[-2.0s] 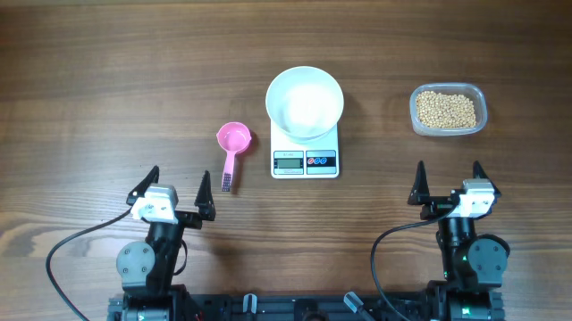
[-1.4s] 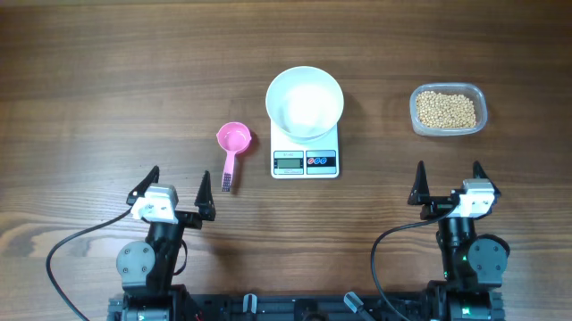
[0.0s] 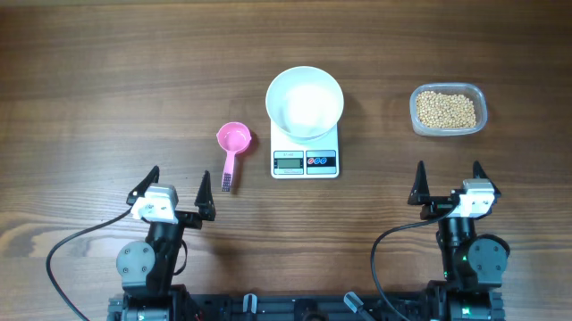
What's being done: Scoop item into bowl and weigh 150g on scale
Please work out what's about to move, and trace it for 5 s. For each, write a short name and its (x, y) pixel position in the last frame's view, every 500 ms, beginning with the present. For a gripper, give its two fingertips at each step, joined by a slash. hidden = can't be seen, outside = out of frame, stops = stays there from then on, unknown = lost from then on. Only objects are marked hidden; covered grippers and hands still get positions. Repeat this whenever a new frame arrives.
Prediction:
robot's left gripper: (159, 168)/(206, 173) (159, 168)/(206, 173) (159, 168)/(206, 173) (169, 157)/(218, 174) (153, 147)/(207, 165) (165, 121)/(212, 137) (186, 161)/(222, 138) (185, 169)/(227, 151) (193, 168)/(234, 153) (210, 172)/(243, 160) (210, 175)/(244, 164)

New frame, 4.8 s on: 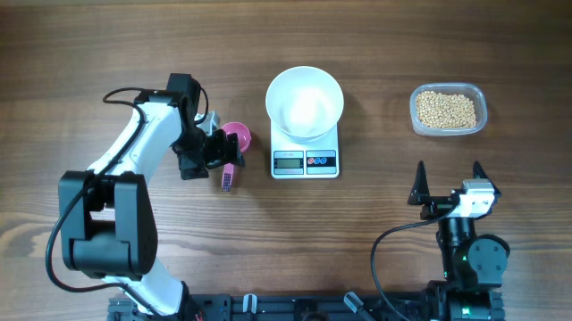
pink measuring scoop: (233, 149) (233, 149) (233, 149) (233, 149) (233, 149) (232, 150) (232, 150) (220, 124) (221, 68) (254, 24) (286, 24)
robot's left gripper: (210, 175)/(244, 164) (212, 174)/(243, 164) (214, 168)/(244, 159) (219, 166)/(242, 159) (222, 166)/(240, 161) (230, 165)/(242, 162) (237, 164)/(237, 164) (244, 155)/(244, 155) (235, 79)/(235, 79) (279, 34)/(279, 34) (315, 36)/(315, 36)
robot's right gripper: (421, 163)/(472, 162) (411, 163)/(456, 152) (411, 165)/(457, 140) (375, 169)/(400, 133) (374, 161)/(400, 129) (373, 162)/(400, 130) (373, 162)/(400, 130) (386, 159)/(421, 146) (390, 103)/(409, 96) (366, 76)/(363, 93) (346, 60)/(342, 78)

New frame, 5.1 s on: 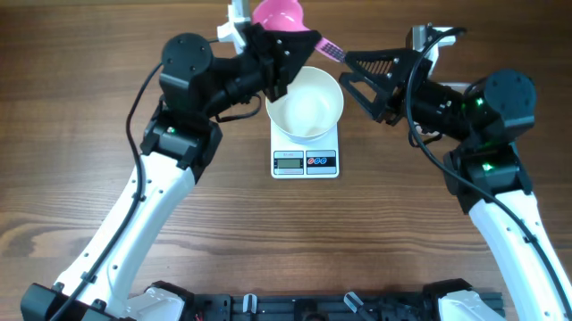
pink measuring scoop: (290, 24) (301, 30) (310, 36) (313, 38) (313, 38) (314, 36) (346, 27) (384, 37) (430, 72) (471, 73) (515, 47)
robot's left gripper: (320, 38)/(320, 38) (333, 46)/(333, 46) (340, 52)/(340, 52) (340, 53)/(340, 53) (340, 52)/(340, 52) (340, 52)/(340, 51) (337, 65)/(343, 37) (303, 90)/(323, 64) (256, 142)/(284, 129) (306, 163)/(306, 163) (319, 161)/(319, 161)
robot's right gripper: (346, 58)/(341, 75) (345, 57)/(341, 70) (346, 56)/(342, 67) (345, 58)/(343, 66) (345, 60)/(343, 64) (344, 62)/(344, 62) (350, 57)/(350, 57) (411, 67)/(411, 68) (448, 95)/(449, 96) (476, 96)/(477, 96) (518, 70)/(518, 70)

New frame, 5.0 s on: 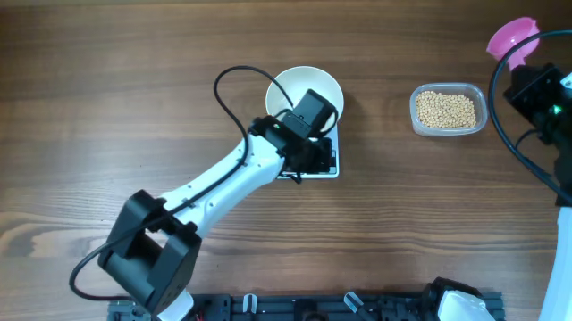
pink measuring scoop: (515, 47) (526, 45) (530, 39) stops
robot's left gripper: (319, 161)/(319, 161) (312, 161)/(312, 161) (313, 154)/(313, 154) (312, 157)/(312, 157) (312, 161)/(312, 161) (312, 161)/(312, 161) (312, 161)/(312, 161) (312, 161)/(312, 161) (315, 163)/(315, 163) (320, 138)/(320, 138) (268, 130)/(268, 130)
robot's right gripper: (518, 70)/(518, 70) (527, 67)/(527, 67) (530, 64)/(531, 64) (535, 64)/(535, 64) (536, 62)/(536, 63) (537, 61)/(537, 61) (537, 61)/(537, 61) (537, 61)/(537, 61) (537, 61)/(537, 61) (536, 63)/(536, 63) (532, 63)/(532, 63)

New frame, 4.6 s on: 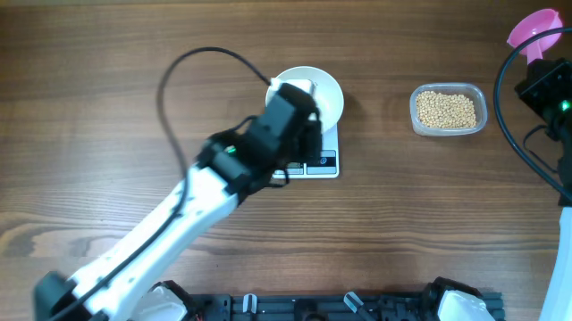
robot's left gripper: (310, 131)/(310, 131) (286, 141)/(286, 141) (312, 163)/(312, 163) (315, 161)/(315, 161) (314, 160)/(314, 160) (313, 160)/(313, 160) (312, 160)/(312, 160) (312, 160)/(312, 160) (311, 161)/(311, 161) (320, 153)/(320, 153) (254, 102)/(254, 102)

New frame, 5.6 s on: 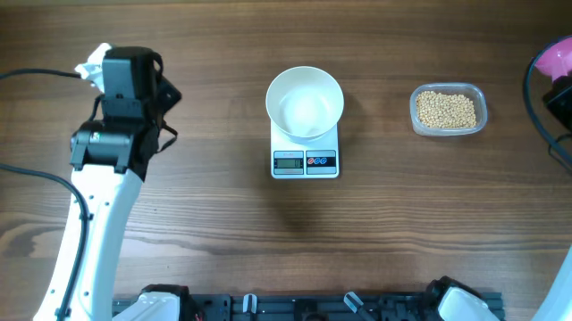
pink measuring scoop: (559, 66) (561, 29) (523, 84) (497, 90) (487, 90) (472, 98) (470, 96) (475, 95) (470, 100) (461, 105) (459, 105)
robot's left gripper: (147, 88)/(149, 86) (92, 110)/(112, 64) (92, 117)/(111, 70) (99, 129)/(119, 83) (102, 130)/(122, 84) (150, 112)/(190, 91) (213, 127)/(253, 138) (220, 144)/(258, 157) stops
robot's right gripper: (562, 79)/(562, 79) (569, 45)/(569, 46) (527, 98)/(528, 99) (498, 104)/(499, 104) (485, 104)/(486, 104) (479, 109)/(480, 109) (477, 106)/(478, 106) (482, 105)/(482, 105) (476, 109)/(477, 109) (468, 113)/(469, 113) (457, 118)/(458, 118)

